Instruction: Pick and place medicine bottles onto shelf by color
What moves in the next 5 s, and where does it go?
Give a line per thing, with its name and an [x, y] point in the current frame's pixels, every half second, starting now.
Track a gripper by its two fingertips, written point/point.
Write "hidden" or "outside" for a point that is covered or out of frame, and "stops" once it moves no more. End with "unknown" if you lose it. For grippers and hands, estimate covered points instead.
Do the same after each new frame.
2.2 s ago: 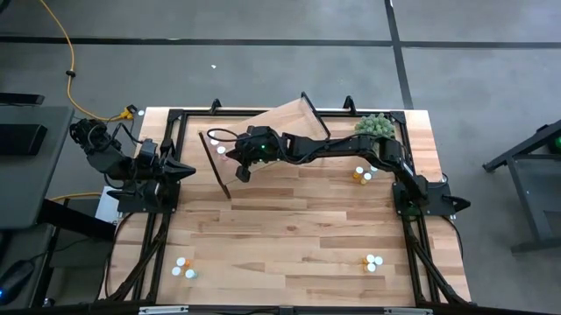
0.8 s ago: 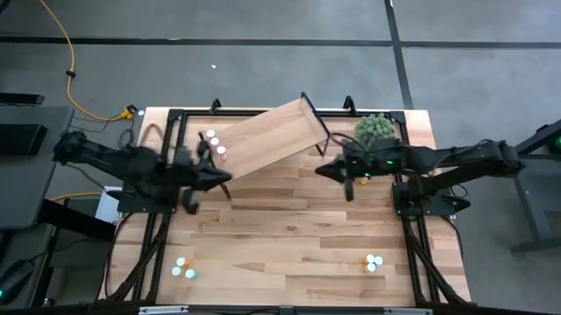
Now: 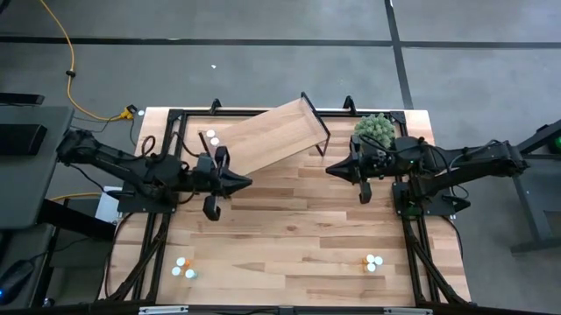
yellow bottle with white cap: hidden [366, 179] hidden hidden hidden hidden hidden hidden hidden [314, 161] [273, 157]
robot's left gripper: [252, 182]/[252, 182] [254, 180]/[254, 180] [254, 180]/[254, 180] [254, 180]/[254, 180] [254, 180]/[254, 180] [254, 180]/[254, 180] [254, 180]/[254, 180] [254, 180]/[254, 180] [253, 179]/[253, 179] [232, 158]/[232, 158] [234, 168]/[234, 168]
robot's right gripper: [325, 171]/[325, 171] [332, 148]/[333, 147] [370, 172]/[382, 164] [361, 179]/[373, 175] [361, 180]/[373, 175] [361, 179]/[369, 176] [363, 179]/[370, 176] [363, 179]/[369, 176] [366, 184]/[370, 181] [327, 163]/[331, 158] [272, 153]/[275, 148]

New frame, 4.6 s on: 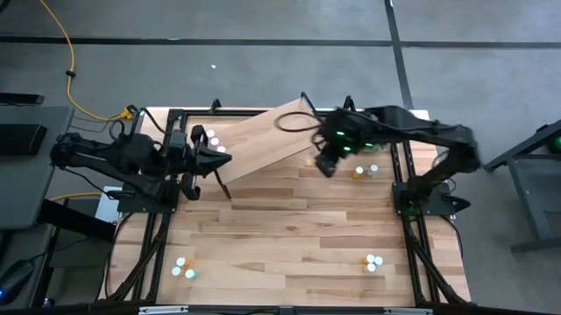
yellow bottle with white cap: [314, 161] [263, 156] hidden hidden hidden hidden hidden [305, 137] stops
robot's left gripper: [231, 157]/[231, 157] [234, 170]/[234, 170] [237, 171]/[237, 171] [243, 175]/[243, 175] stops
robot's right gripper: [315, 158]/[318, 154] [268, 155]/[270, 150] [274, 155]/[277, 150] [302, 140]/[306, 135] [306, 138]/[310, 134] [302, 139]/[308, 133] [292, 131]/[298, 123] [314, 140]/[320, 132] [307, 145]/[314, 138] [298, 141]/[306, 134] [298, 138]/[305, 132]

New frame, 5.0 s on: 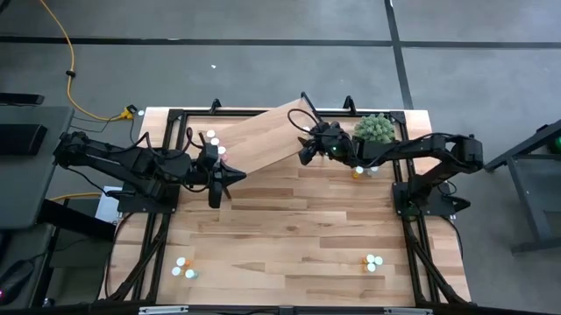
yellow bottle with white cap: [305, 136] [305, 136] [301, 135] [266, 134] [232, 133] [226, 133] stops
robot's left gripper: [246, 175]/[246, 175] [246, 176]/[246, 176] [241, 176]/[241, 176] [218, 149]/[218, 149] stops
robot's right gripper: [298, 138]/[305, 132] [297, 137]/[303, 131] [294, 136]/[296, 133] [254, 135]/[256, 131] [226, 135]/[228, 131] [221, 134]/[223, 130] [223, 133]/[225, 129] [223, 135]/[225, 131] [222, 137]/[227, 130] [225, 139]/[230, 130] [232, 140]/[237, 130]

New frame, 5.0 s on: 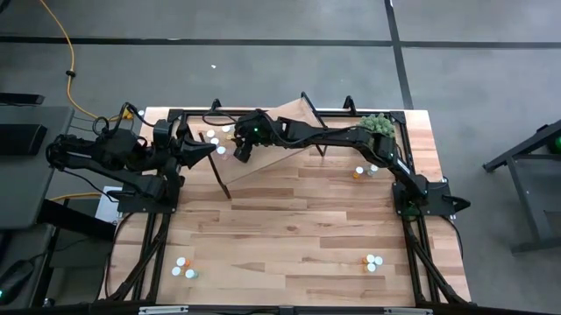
robot's left gripper: [216, 146]/[216, 146] [216, 145]/[216, 145] [223, 149]/[223, 149] [240, 166]/[240, 166] [240, 163]/[240, 165] [232, 181]/[231, 194] [187, 252]/[185, 268] [176, 264]/[176, 280] stops
robot's right gripper: [232, 140]/[237, 130] [261, 147]/[264, 137] [315, 157]/[319, 148] [333, 155]/[335, 144] [332, 156]/[332, 155] [332, 157]/[332, 157] stops

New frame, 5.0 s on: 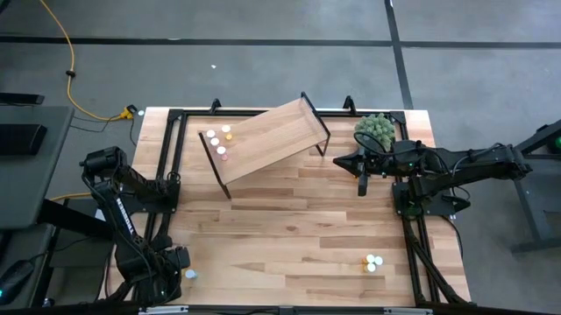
yellow bottle with white cap: hidden hidden hidden [190, 254] [228, 214] [253, 178] [264, 173] [265, 170] stops
robot's left gripper: [176, 268]/[177, 277] [176, 269]/[178, 276] [173, 271]/[174, 278] [187, 248]/[187, 254] [227, 206]/[226, 213] [252, 172]/[251, 179] [262, 167]/[262, 175] [264, 165]/[264, 172] [265, 164]/[265, 171] [265, 164]/[265, 172] [257, 159]/[257, 172]
robot's right gripper: [332, 161]/[332, 161] [332, 161]/[332, 161] [332, 161]/[332, 161] [332, 162]/[332, 162] [327, 167]/[327, 167] [305, 178]/[305, 176] [275, 183]/[276, 168] [264, 180]/[265, 166] [264, 177]/[265, 166] [264, 174]/[265, 168] [269, 166]/[270, 160]

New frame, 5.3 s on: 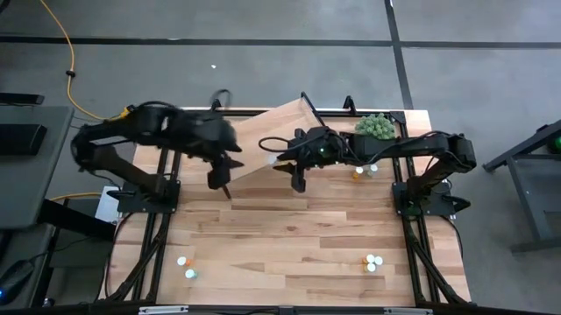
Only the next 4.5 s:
yellow bottle with white cap: [273, 163] [255, 157] [232, 139] [229, 142] [234, 135] [245, 136] stops
robot's left gripper: [242, 152]/[243, 164] [212, 135]/[211, 146] [212, 136]/[211, 147] [212, 136]/[211, 147] [212, 135]/[212, 147] [218, 135]/[223, 145] [236, 134]/[239, 138] [239, 134]/[239, 134] stops
robot's right gripper: [274, 168]/[274, 162] [251, 163]/[252, 158] [228, 143]/[231, 139] [226, 145]/[229, 141] [234, 139]/[235, 133] [244, 144]/[246, 139] [237, 142]/[239, 138] [238, 139]/[241, 134] [240, 141]/[242, 137] [242, 142]/[244, 138]

